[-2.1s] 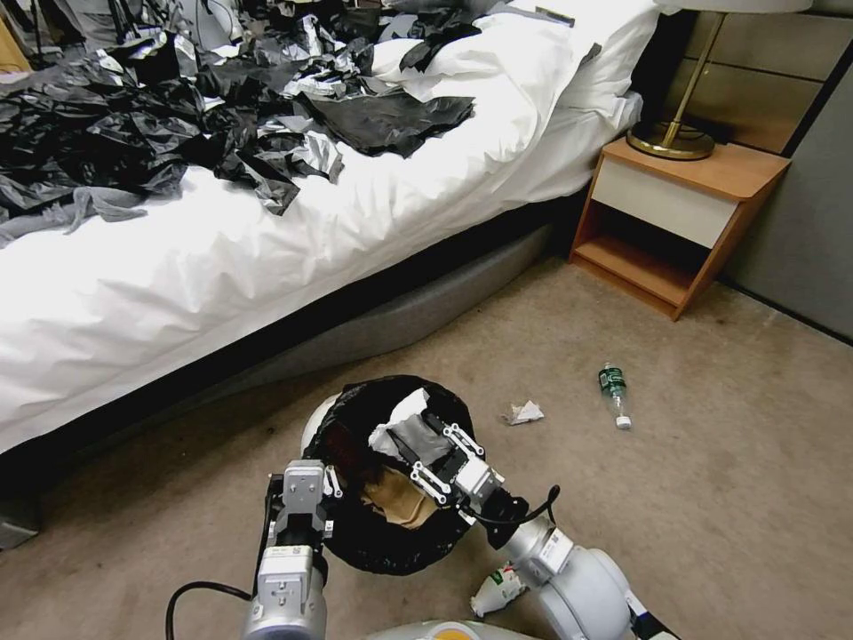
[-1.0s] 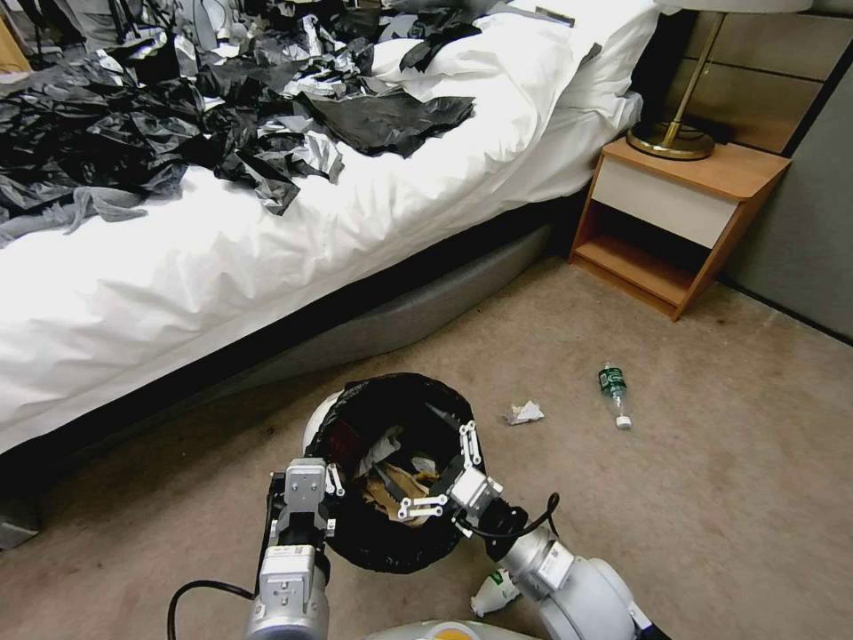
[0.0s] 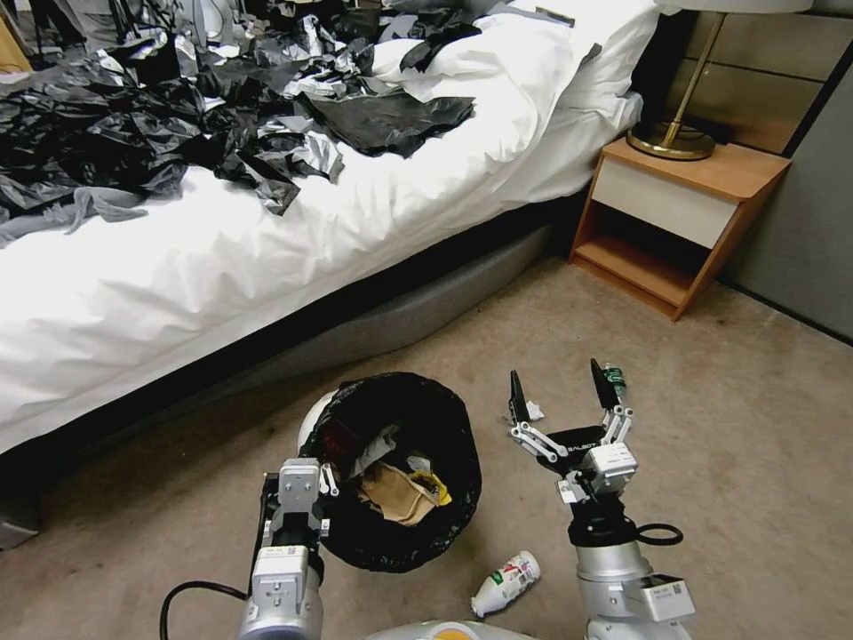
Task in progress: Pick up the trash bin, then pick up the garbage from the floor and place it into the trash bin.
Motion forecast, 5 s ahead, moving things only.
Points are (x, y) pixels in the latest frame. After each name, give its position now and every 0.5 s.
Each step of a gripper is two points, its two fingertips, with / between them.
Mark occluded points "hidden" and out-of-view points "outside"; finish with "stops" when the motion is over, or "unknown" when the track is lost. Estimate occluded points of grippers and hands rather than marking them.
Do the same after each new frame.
white plastic bottle: (507, 584) (504, 557) (500, 532) (500, 527) (500, 527) (500, 527) (500, 527) (502, 528) (506, 502) (507, 431) (508, 360)
clear bottle with green label: (614, 393) (611, 379) (606, 366) stops
crumpled white wrapper: (524, 413) (522, 400) (519, 385) stops
robot's right gripper: (592, 364)/(515, 376) (588, 357)/(512, 369) (587, 359)/(513, 369) (565, 425)/(508, 416) (548, 505)/(494, 496) (548, 528)/(494, 519) (538, 524)/(488, 513) (532, 536)/(485, 526) (516, 524)/(494, 520) (515, 510)/(509, 509) (546, 392)/(540, 392)

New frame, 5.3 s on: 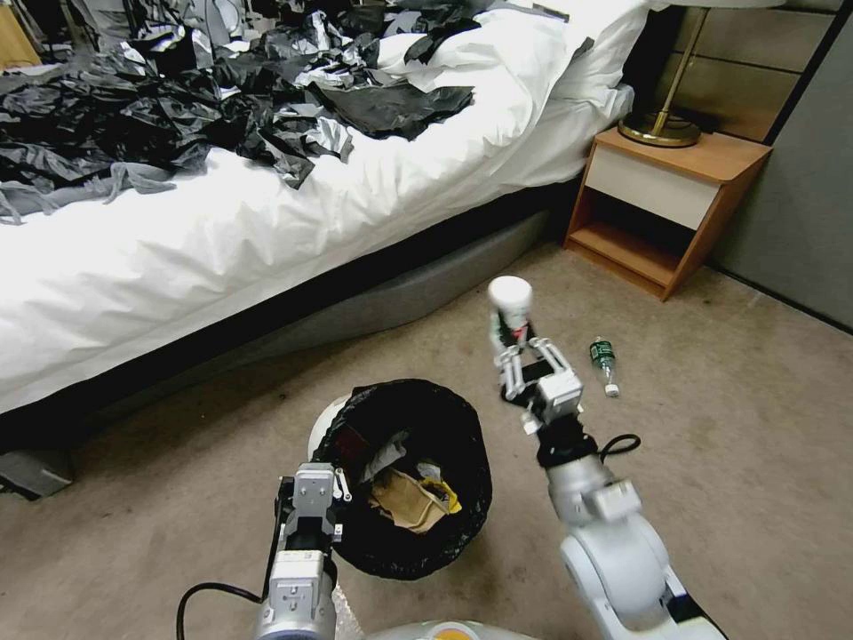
white plastic bottle: (509, 317) (443, 398) (419, 454) (410, 461) (411, 454) (412, 452) (410, 448) stops
clear bottle with green label: (605, 364) (605, 364) (605, 364) (605, 364) (605, 364) (605, 364) (605, 364) (605, 366) (616, 397) (627, 424) (632, 433)
crumpled white wrapper: (518, 383) (518, 383) (518, 383) (518, 383) (518, 383) (518, 383) (518, 383) (518, 385) (524, 418) (529, 447) (530, 457)
robot's right gripper: (504, 306)/(496, 309) (420, 414)/(413, 420) (426, 423)/(410, 437) (440, 408)/(392, 452) (476, 364)/(405, 413) (641, 342)/(555, 344) (659, 384)/(583, 375) (655, 376)/(578, 371) (662, 368)/(584, 363) (665, 364)/(585, 360) (678, 347)/(596, 347)

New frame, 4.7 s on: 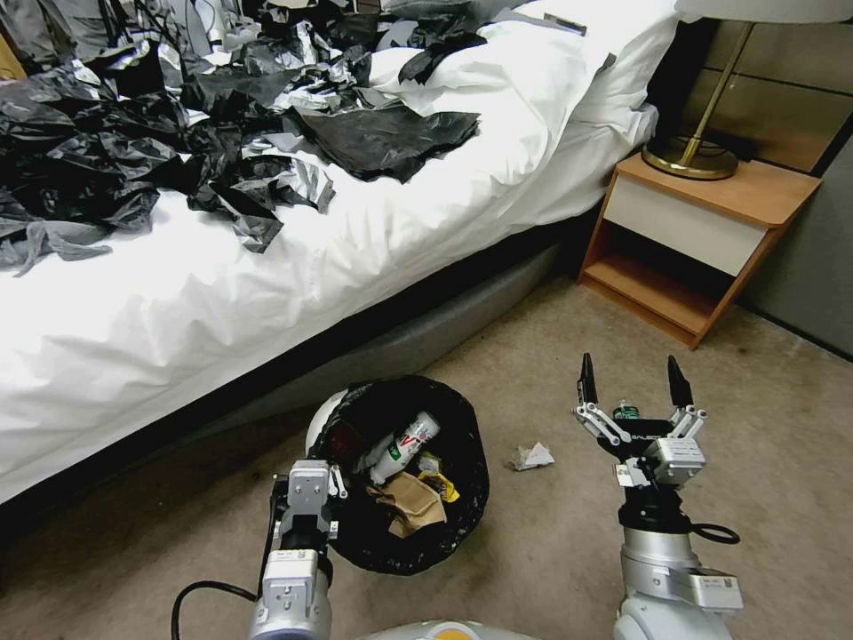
trash bin with black liner: (397, 473) (400, 475) (399, 477) (398, 478) (397, 479) (398, 479) (401, 481) (408, 487) (408, 487) (411, 485) (414, 484)
white plastic bottle: (404, 447) (408, 448) (405, 449) (404, 451) (403, 452) (403, 452) (408, 453) (413, 459) (413, 460) (419, 464) (425, 468)
clear bottle with green label: (632, 433) (632, 433) (632, 433) (632, 433) (631, 433) (625, 427) (616, 409) (542, 312) (435, 412) (423, 428) (411, 444)
robot's left gripper: (323, 434)/(324, 434) (327, 435)/(327, 435) (326, 436)/(326, 436) (326, 437)/(326, 437) (325, 437)/(325, 437) (325, 437)/(325, 437) (329, 439)/(330, 439) (337, 444)/(337, 444) (339, 443)/(340, 443) (344, 441)/(344, 441) (346, 440)/(346, 440)
robot's right gripper: (670, 360)/(588, 358) (674, 341)/(601, 345) (644, 377)/(593, 381) (647, 414)/(600, 417) (658, 436)/(614, 436) (634, 438)/(615, 438) (620, 409)/(611, 409) (544, 324)/(532, 328) (443, 419)/(433, 428) (433, 435)/(423, 447) (443, 424)/(406, 465)

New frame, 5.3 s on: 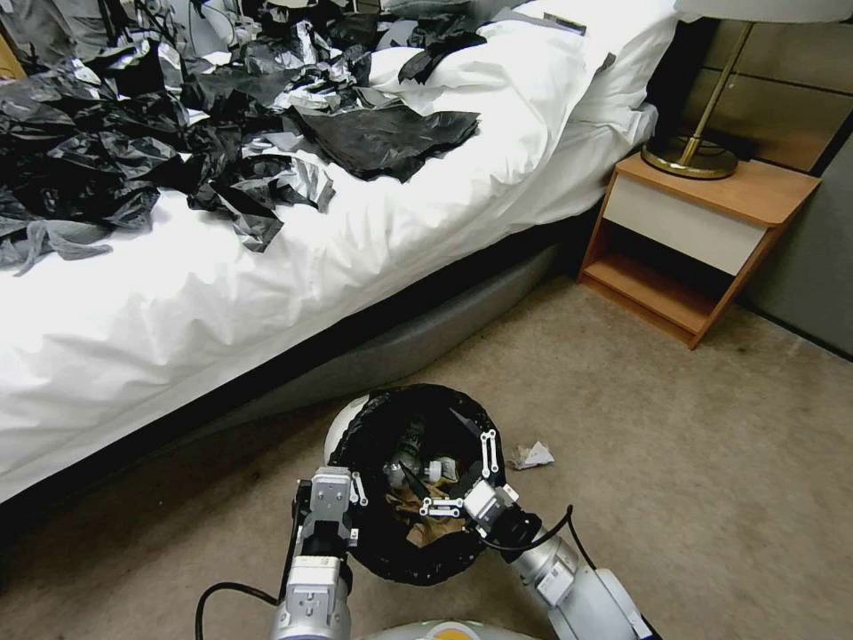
trash bin with black liner: (416, 483) (413, 484) (409, 483) (406, 483) (403, 482) (401, 481) (401, 481) (401, 481) (400, 482) stops
white plastic bottle: (429, 471) (428, 472) (424, 473) (422, 473) (421, 472) (418, 471) (418, 471) (418, 471) (418, 471) stops
clear bottle with green label: (404, 453) (404, 454) (400, 453) (397, 452) (395, 451) (392, 449) (392, 449) (392, 449) (391, 450) (387, 452) (385, 453)
crumpled white wrapper: (530, 457) hidden (530, 457) (530, 457) (530, 457) (530, 457) (530, 457) (530, 457) (529, 456) (524, 452) (513, 450)
robot's left gripper: (345, 440)/(345, 440) (342, 440)/(342, 440) (339, 442)/(340, 442) (337, 442)/(337, 442) (333, 441)/(333, 441) (328, 439)/(329, 439) (330, 440)/(330, 440) (329, 441)/(329, 441) (329, 441)/(329, 441) (324, 443)/(324, 443) (321, 445)/(322, 445)
robot's right gripper: (450, 414)/(402, 467) (453, 393)/(398, 449) (557, 335)/(475, 368) (619, 393)/(541, 404) (588, 352)/(534, 383) (538, 394)/(519, 439) (547, 410)/(529, 452) (538, 426)/(522, 469) (545, 428)/(526, 469) (546, 425)/(522, 461) (536, 421)/(513, 457)

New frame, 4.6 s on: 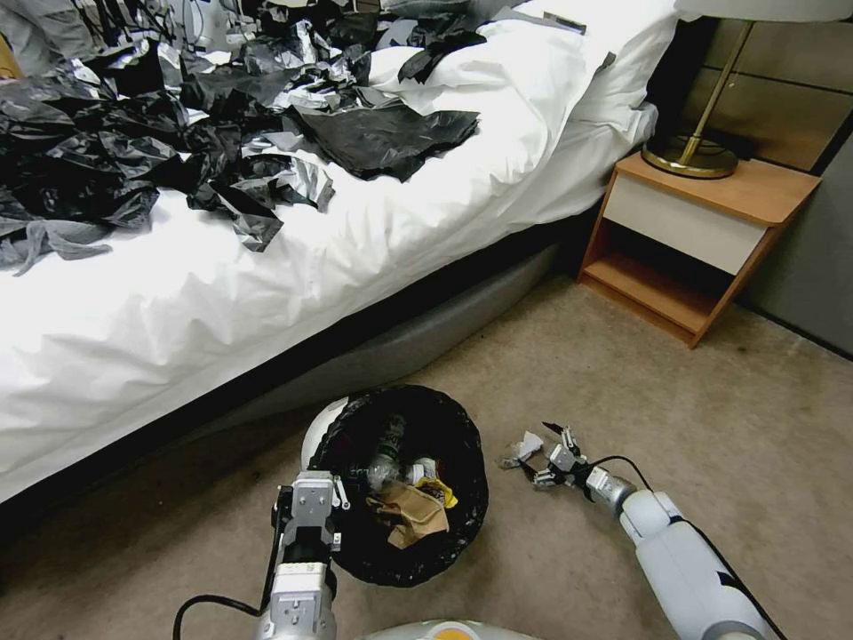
crumpled white wrapper: (522, 451) (510, 450) (509, 448) (512, 447) (512, 447) (510, 448) (503, 455) (500, 436) (498, 431) (493, 426) (488, 423)
robot's right gripper: (543, 424)/(519, 460) (534, 423)/(511, 459) (534, 425)/(507, 458) (539, 419)/(511, 450) (544, 414)/(512, 437) (534, 426)/(505, 443) (533, 450)/(503, 468) (524, 437)/(506, 448) (520, 425)/(506, 435) (516, 420)/(503, 428) (509, 413)/(492, 422)

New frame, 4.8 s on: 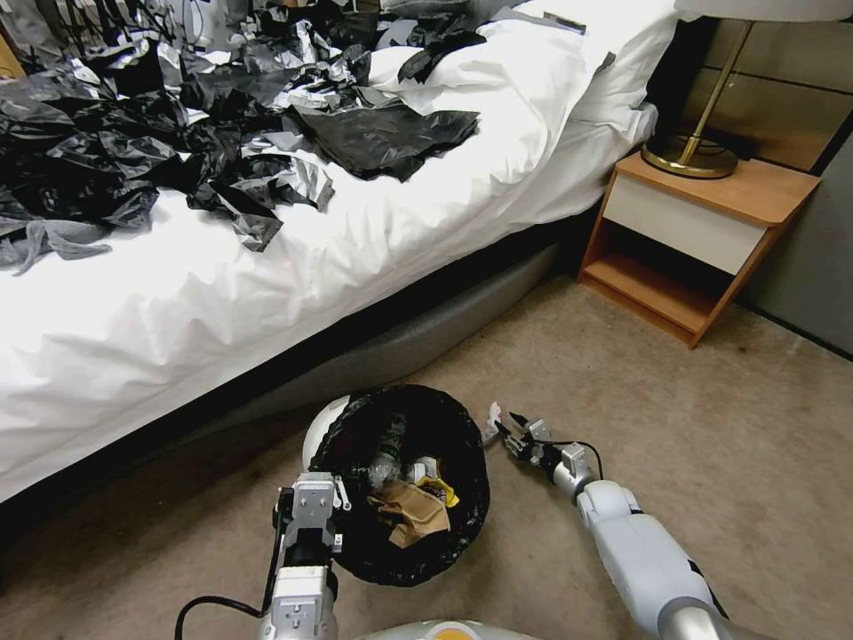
robot's right gripper: (511, 415)/(497, 423) (507, 413)/(490, 423) (498, 410)/(482, 419) (484, 415)/(480, 418) (482, 425)/(482, 425) (499, 425)/(499, 426) (503, 377)/(503, 377) (510, 400)/(509, 401) (524, 424)/(502, 433) (526, 418)/(489, 434) (518, 407)/(483, 424)

